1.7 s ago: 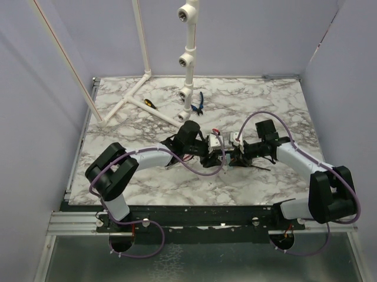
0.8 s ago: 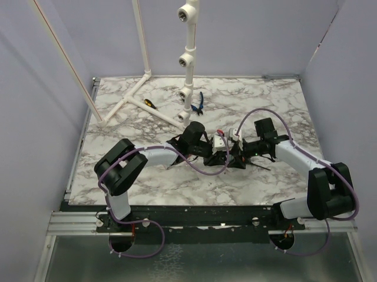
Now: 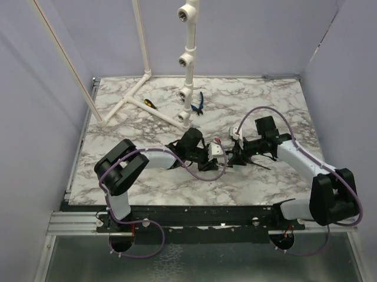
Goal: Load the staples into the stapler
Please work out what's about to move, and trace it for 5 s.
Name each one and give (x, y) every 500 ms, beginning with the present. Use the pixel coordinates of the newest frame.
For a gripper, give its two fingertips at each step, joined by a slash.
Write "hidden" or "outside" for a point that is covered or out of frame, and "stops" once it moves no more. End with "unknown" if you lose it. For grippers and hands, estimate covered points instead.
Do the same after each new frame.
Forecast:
robot's right gripper: (228, 161)/(229, 157) (235, 165)/(236, 160) (237, 166)/(237, 161) (239, 167)/(240, 161) (240, 167)/(241, 162) (241, 167)/(242, 162) (243, 165)/(244, 160) (243, 167)/(244, 161) (246, 169)/(248, 161) (229, 172)/(229, 158) (221, 171)/(220, 164)

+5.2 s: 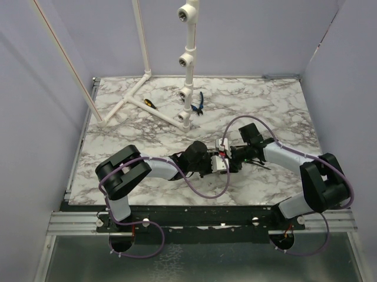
light blue stapler: (227, 167) (228, 165) (231, 164) (234, 164) (234, 163) (233, 162) (233, 162) (233, 161) (232, 161) stops
robot's left gripper: (218, 170)/(218, 170) (223, 165)/(223, 166) (219, 167)/(219, 167) (218, 168)/(218, 168) (219, 165)/(219, 173) (228, 160)/(229, 167) (230, 158)/(232, 163) (231, 159)/(234, 163) stops
robot's right gripper: (221, 170)/(221, 165) (230, 166)/(230, 160) (246, 163)/(247, 158) (246, 165)/(247, 160) (240, 164)/(241, 159) (240, 164)/(241, 158) (240, 163)/(241, 158) (240, 163)/(241, 158) (236, 162)/(237, 157) (231, 163)/(232, 158) (232, 163)/(233, 157)

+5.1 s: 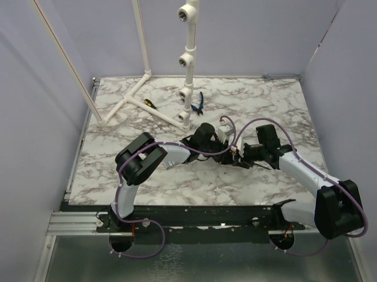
robot's left gripper: (232, 159)/(234, 161) (232, 160)/(234, 162) (228, 160)/(230, 163) (225, 160)/(228, 162) (225, 160)/(227, 163) (222, 160)/(224, 162) (222, 160)/(224, 161) (222, 160)/(223, 161) (221, 159)/(223, 160) (218, 158)/(221, 161) (216, 154)/(222, 160)
robot's right gripper: (233, 162)/(234, 157) (234, 162)/(235, 157) (239, 162)/(240, 157) (246, 165)/(248, 159) (247, 166)/(249, 160) (247, 165)/(248, 160) (247, 164)/(248, 159) (246, 163)/(248, 157) (246, 162)/(249, 152) (250, 163)/(254, 151) (251, 155)/(256, 142)

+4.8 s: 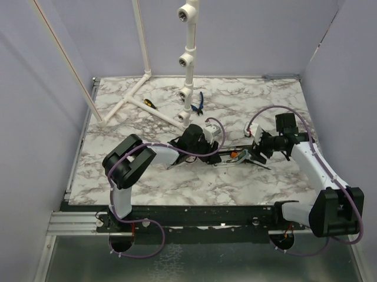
robot's left gripper: (216, 156)/(221, 160) (216, 150)/(222, 156) (193, 133)/(204, 147) (170, 143)/(177, 160) (164, 149)/(168, 161) (165, 149)/(169, 162) (164, 154)/(166, 166) (162, 158)/(163, 171) (165, 157)/(164, 169) (169, 157)/(167, 164) (167, 162)/(166, 167)
robot's right gripper: (251, 158)/(256, 144) (248, 149)/(254, 135) (230, 141)/(237, 126) (221, 138)/(229, 120) (220, 141)/(228, 123) (220, 142)/(228, 123) (220, 142)/(227, 124) (219, 145)/(226, 127) (218, 147)/(224, 130) (218, 148)/(224, 132) (217, 150)/(222, 133)

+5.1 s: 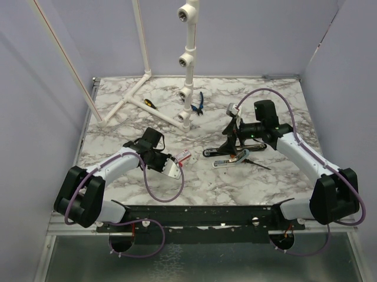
robot's left gripper: (167, 163)/(165, 167) (166, 165)/(164, 169) (167, 165)/(164, 169) (166, 166)/(164, 170) (162, 170)/(160, 173) (166, 164)/(164, 168) (167, 165)/(165, 167) (167, 165)/(165, 168) (166, 166)/(164, 169) (166, 167)/(163, 169) (161, 170)/(160, 171)

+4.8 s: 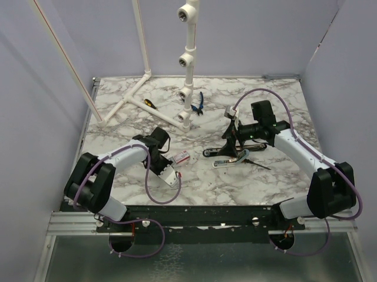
robot's left gripper: (163, 169)/(161, 170) (158, 171)/(157, 172) (155, 173)/(154, 174) (157, 170)/(155, 173) (157, 171)/(155, 173) (156, 172)/(155, 173) (156, 172)/(155, 173) (155, 173)/(155, 173) (156, 170)/(156, 170) (176, 160)/(176, 160) (200, 152)/(200, 152)
robot's right gripper: (218, 153)/(222, 138) (218, 152)/(221, 137) (218, 152)/(221, 137) (218, 152)/(221, 137) (218, 152)/(221, 137) (218, 152)/(221, 137) (218, 153)/(221, 138) (218, 153)/(221, 138) (218, 154)/(221, 139) (218, 150)/(221, 133) (218, 149)/(220, 130)

